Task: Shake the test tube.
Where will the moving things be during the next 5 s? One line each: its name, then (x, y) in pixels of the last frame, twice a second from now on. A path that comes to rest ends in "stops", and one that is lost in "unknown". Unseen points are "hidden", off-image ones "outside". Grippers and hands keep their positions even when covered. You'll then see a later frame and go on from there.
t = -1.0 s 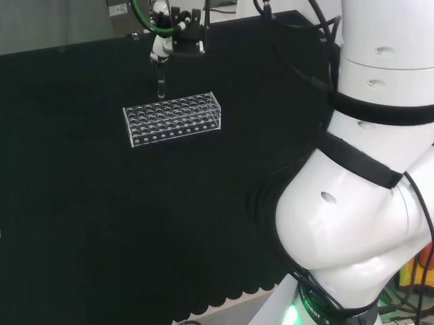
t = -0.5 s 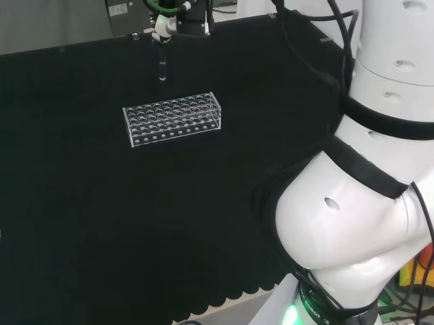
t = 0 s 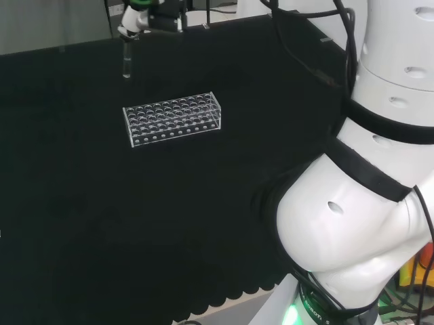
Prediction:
clear test tube: (128, 56) (119, 54) (186, 49) (229, 41) (238, 41) (181, 52) (131, 63) (174, 61) (231, 56) (218, 56) (161, 63)
robot's hand: (127, 34) (118, 32) (187, 28) (230, 23) (236, 22) (180, 32) (116, 43) (160, 42) (230, 37) (216, 37) (157, 42)

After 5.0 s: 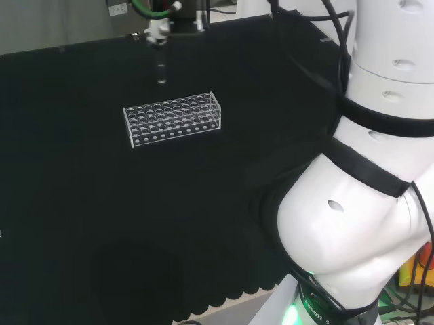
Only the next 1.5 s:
clear test tube: (161, 63) (132, 64) (179, 59) (226, 55)
robot's hand: (157, 42) (131, 43) (180, 39) (224, 37)

